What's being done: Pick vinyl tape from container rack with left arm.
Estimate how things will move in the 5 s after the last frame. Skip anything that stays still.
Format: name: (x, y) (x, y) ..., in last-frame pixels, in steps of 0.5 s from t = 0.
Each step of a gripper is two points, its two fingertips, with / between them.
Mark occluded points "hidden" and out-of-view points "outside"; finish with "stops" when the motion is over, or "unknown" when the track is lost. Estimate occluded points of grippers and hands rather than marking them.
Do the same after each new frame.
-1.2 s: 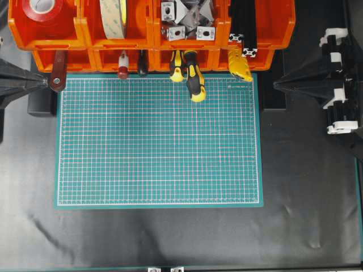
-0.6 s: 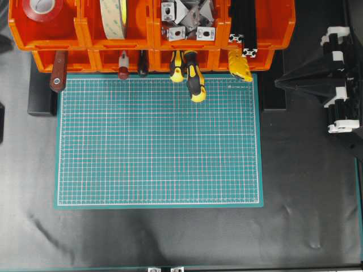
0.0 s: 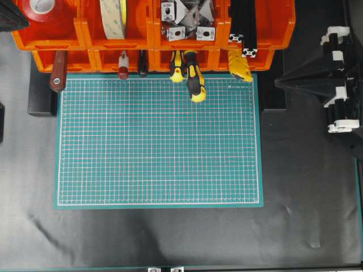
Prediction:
red vinyl tape roll: (43, 5) (43, 5) (43, 5) (41, 3) (41, 2) hidden (120, 123) (145, 149) stops
robot's left gripper: (33, 24)/(33, 29) outside/(43, 47) (51, 4)/(54, 50) (50, 7)/(53, 32) (49, 12)/(50, 26) (43, 15)/(42, 33) (120, 135)/(116, 150) (145, 159)/(141, 170) (148, 160)/(144, 171) (150, 155)/(144, 171) (153, 142)/(141, 180)
robot's right gripper: (281, 84)/(281, 77) (281, 84)/(281, 77) (281, 84)/(281, 77) (282, 84)/(281, 77) (282, 84)/(281, 77) (282, 84)/(282, 76) (284, 83)/(283, 76) (295, 79)/(295, 71) (298, 77)/(298, 70) stops

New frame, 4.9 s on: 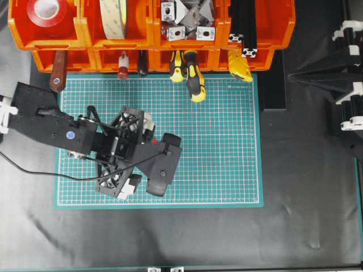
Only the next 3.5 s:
robot's left gripper: (154, 143)/(141, 180) (133, 129)/(123, 170) (70, 113)/(59, 162) (21, 93)/(5, 144) (18, 87)/(3, 137) (14, 84)/outside (15, 86)/outside (3, 81)/outside

